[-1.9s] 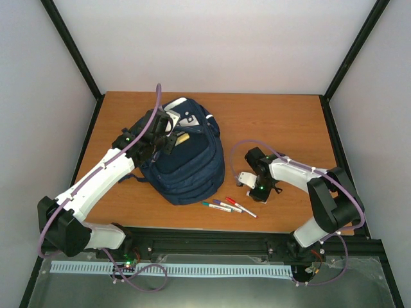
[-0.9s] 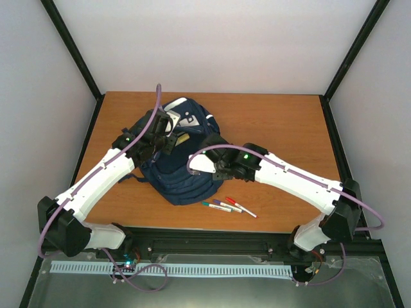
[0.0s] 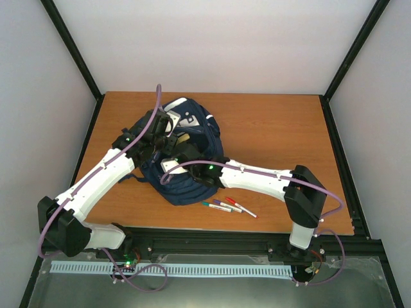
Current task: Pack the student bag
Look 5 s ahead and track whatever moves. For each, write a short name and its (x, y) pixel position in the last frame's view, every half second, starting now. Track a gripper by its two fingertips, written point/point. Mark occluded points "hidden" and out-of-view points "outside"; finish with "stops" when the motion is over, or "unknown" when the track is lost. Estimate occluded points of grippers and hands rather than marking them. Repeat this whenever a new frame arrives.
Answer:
red-capped marker: (241, 207) (241, 207) (241, 207) (241, 207) (241, 207) (241, 207) (242, 205) (244, 200) (245, 198) (249, 186) (252, 181)
robot's right gripper: (186, 153)/(184, 147) (189, 159)/(186, 147) (211, 173)/(211, 158) (242, 195)/(246, 182) (248, 212)/(250, 199) (249, 214)/(251, 202) (248, 213)/(251, 201) (253, 199)/(256, 189) (245, 201)/(247, 191) (247, 191)/(248, 187) (252, 184)/(257, 178)

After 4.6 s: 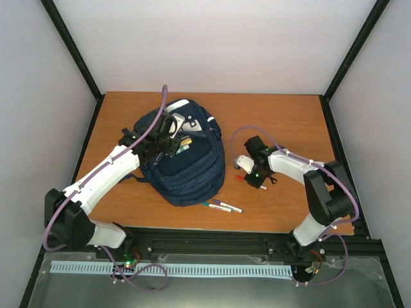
red-capped marker: (251, 182) (252, 180) (253, 179) (247, 173) (229, 167) (217, 163) hidden hidden (183, 153) stops
robot's right gripper: (250, 183)/(253, 179) (253, 184)/(257, 179) (254, 185)/(256, 183) (255, 168)/(256, 167) (241, 162)/(241, 160) (218, 155)/(218, 153) (199, 155)/(198, 153) (189, 154)/(188, 150) (192, 166)/(188, 152) (208, 204)/(205, 176) (223, 216)/(223, 203)

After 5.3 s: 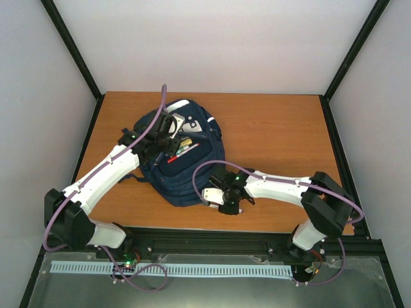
green-capped marker: (216, 207) (217, 205) (230, 196) (248, 188) (253, 183) (253, 183) (253, 183) (253, 183) (250, 185) (247, 183) (231, 165)
purple-capped marker: (227, 206) (224, 202) (232, 195) (253, 186) (259, 180) stops
robot's right gripper: (223, 211)/(224, 203) (220, 206)/(220, 200) (227, 199)/(229, 193) (248, 191)/(252, 185) (256, 184)/(262, 178) (254, 182)/(256, 179) (253, 184)/(256, 181) (252, 186)/(255, 183) (250, 186)/(252, 184) (249, 185)/(250, 183) (227, 169)/(228, 167)

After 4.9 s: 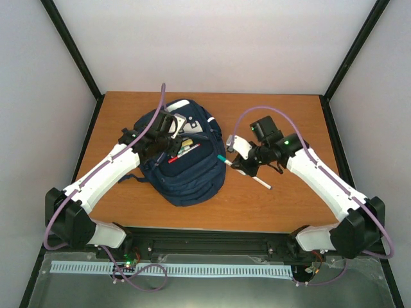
green-capped marker: (231, 165) hidden hidden hidden hidden (189, 158) stops
purple-capped marker: (259, 180) hidden hidden hidden hidden (259, 180) (259, 180) (259, 180) (258, 180) (257, 178) (243, 175)
robot's right gripper: (233, 167)/(233, 165) (206, 171)/(206, 169) (192, 159)/(192, 157) (192, 159)/(190, 153) (203, 169)/(202, 161) (242, 177)/(246, 165) (254, 179)/(261, 171) (258, 185)/(264, 179) (260, 185)/(263, 181) (260, 183)/(261, 182) (251, 171)/(252, 169)

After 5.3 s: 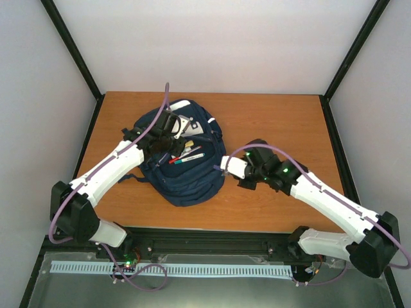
navy blue backpack: (181, 153) (181, 153) (181, 153) (181, 153) (181, 153) (181, 153) (181, 153) (181, 153) (181, 153) (181, 153) (205, 153)
purple-capped marker: (229, 173) hidden hidden hidden (190, 159) (190, 159) hidden hidden hidden hidden hidden
robot's left gripper: (179, 142)/(182, 144) (179, 142)/(182, 144) (176, 140)/(178, 141) (176, 140)/(179, 142) (177, 140)/(180, 142) (179, 148)/(190, 152) (159, 153)/(182, 156) (133, 144)/(157, 139) (118, 142)/(139, 130) (136, 149)/(154, 137) (171, 133)/(189, 128)
robot's right gripper: (233, 172)/(234, 170) (206, 167)/(206, 164) (188, 166)/(188, 164) (193, 156)/(192, 152) (205, 160)/(206, 150) (235, 157)/(242, 145) (229, 166)/(236, 154) (229, 166)/(236, 153) (230, 167)/(238, 153) (230, 171)/(237, 156) (229, 174)/(236, 160)

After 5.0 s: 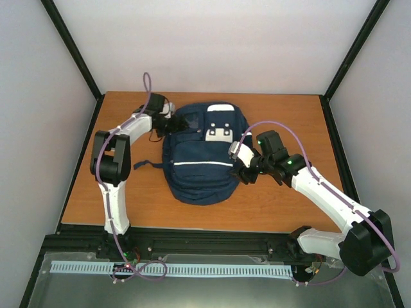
navy blue backpack: (205, 153) (233, 165) (241, 170) (241, 170) (241, 170) (241, 170) (241, 170) (241, 170) (242, 169) stops
robot's left gripper: (172, 133)/(189, 128) (197, 149)/(214, 149) (194, 172)/(208, 179) (199, 179)/(209, 187) (205, 179)/(212, 187) (207, 177)/(214, 185) (211, 183)/(213, 187) (213, 191)/(214, 192) (221, 200)/(222, 201) (234, 200)/(235, 201) (241, 206)/(245, 210)
robot's right gripper: (229, 174)/(236, 160) (229, 175)/(235, 161) (231, 174)/(235, 165) (233, 171)/(236, 167) (232, 171)/(235, 166) (232, 171)/(235, 166) (232, 171)/(235, 166) (232, 170)/(235, 166) (232, 168)/(235, 164) stops

